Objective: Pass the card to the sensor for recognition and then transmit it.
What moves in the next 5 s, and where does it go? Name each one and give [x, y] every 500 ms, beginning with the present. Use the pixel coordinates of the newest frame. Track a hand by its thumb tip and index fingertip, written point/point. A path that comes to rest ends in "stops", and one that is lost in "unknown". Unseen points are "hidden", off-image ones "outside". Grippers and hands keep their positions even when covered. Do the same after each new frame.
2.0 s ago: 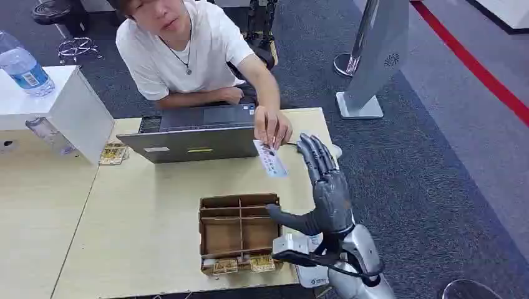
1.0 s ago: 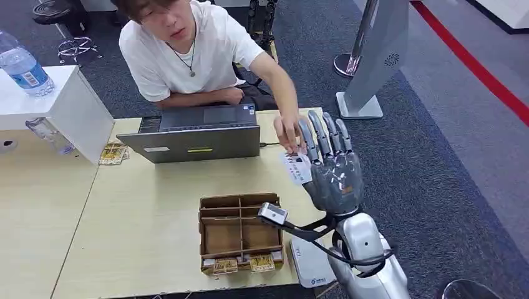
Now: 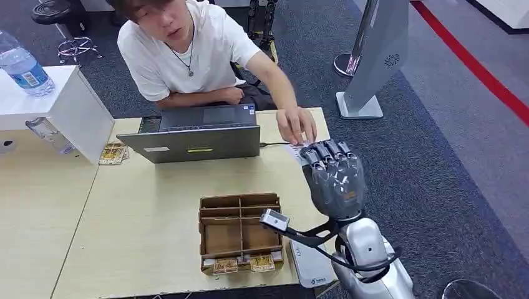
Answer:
white ID card: [303, 155] hidden [296, 181] [304, 202] [305, 217] [308, 228] [312, 235] [314, 241] [315, 245] stops
grey robot hand: [305, 164]/[303, 150] [299, 166]/[299, 159] [300, 182]/[300, 175] [309, 201]/[310, 193] [312, 213]/[313, 206] [316, 223]/[317, 216] [321, 231]/[323, 223] [323, 236]/[325, 229] [324, 240]/[325, 233] [325, 244]/[326, 237] [322, 246]/[323, 238]
human hand on the right: [291, 140]/[296, 145] [261, 111]/[263, 116] [214, 83]/[213, 90] [213, 97]/[213, 105] [222, 99]/[222, 106] [213, 100]/[215, 107] [179, 101]/[181, 110] [166, 102]/[168, 112] [166, 103]/[167, 114] [166, 104]/[167, 116] [187, 97]/[190, 110]
human hand on the left: [237, 89]/[243, 97] [237, 89]/[243, 96] [238, 86]/[244, 93] [241, 84]/[248, 91] [246, 84]/[253, 90] [246, 85]/[253, 91] [240, 89]/[246, 95] stops

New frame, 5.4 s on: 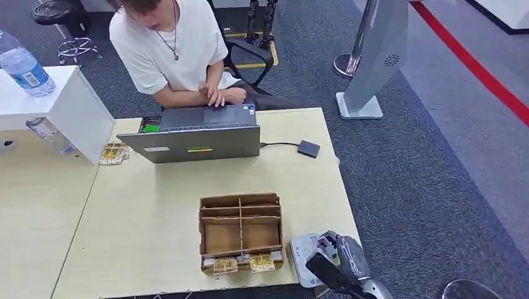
white ID card: [312, 247] [317, 246] [332, 232] [329, 209] [321, 185] [310, 164] hidden [250, 94] [194, 109] [183, 116] [181, 117]
grey robot hand: [319, 248]/[322, 239] [325, 245]/[327, 237] [334, 230]/[335, 222] [330, 207]/[331, 200] [323, 184]/[324, 176] [311, 164]/[315, 156] [298, 163]/[303, 137] [278, 173]/[302, 124] [270, 188]/[295, 130] [263, 209]/[287, 148] [258, 225]/[276, 165]
human hand on the right: [204, 92]/[209, 104] [221, 88]/[227, 99] [226, 84]/[227, 93] [245, 99]/[255, 111] [269, 120]/[293, 136] [287, 148]/[307, 155] [288, 150]/[301, 148] [253, 100]/[262, 103] [193, 104]/[201, 112] [173, 103]/[182, 111] [173, 105]/[179, 112]

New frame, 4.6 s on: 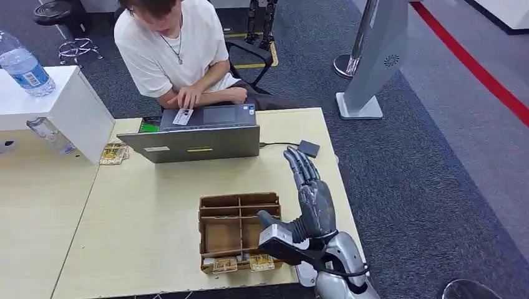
yellow printed card: hidden hidden hidden hidden hidden hidden [264, 216] [264, 213] [266, 203] [265, 178] [263, 148]
grey robot hand: [261, 214]/[286, 152] [258, 228]/[273, 169] [260, 233]/[264, 180] [263, 233]/[263, 183] [264, 228]/[261, 191] [266, 225]/[263, 196] [269, 221]/[270, 208] [269, 220]/[269, 208] [272, 213]/[272, 202] [271, 200]/[274, 180] [266, 184]/[274, 149]
human hand on the right: [171, 102]/[181, 109] [174, 105]/[178, 113] [198, 103]/[204, 110] [203, 101]/[217, 114] [205, 100]/[218, 112] [207, 94]/[214, 102] [212, 90]/[221, 98] [218, 88]/[228, 97] [225, 83]/[238, 89] [234, 91]/[248, 93] [244, 109]/[259, 107]

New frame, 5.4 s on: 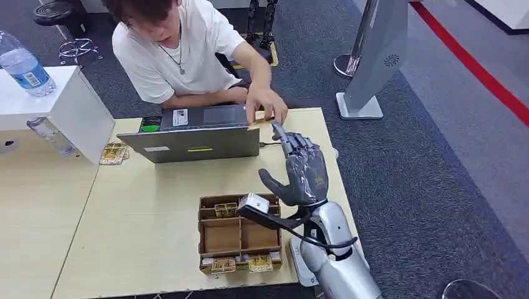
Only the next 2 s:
yellow printed card: [260, 123] [234, 121] [207, 119] [181, 117] [181, 117]
grey robot hand: [262, 172]/[274, 124] [289, 180]/[307, 134] [317, 187]/[341, 144] [344, 195]/[374, 154] [388, 219]/[417, 196]
human hand on the right: [251, 123]/[267, 119] [223, 118]/[237, 117] [196, 114]/[207, 116] [168, 109]/[177, 114] [178, 100]/[185, 103]

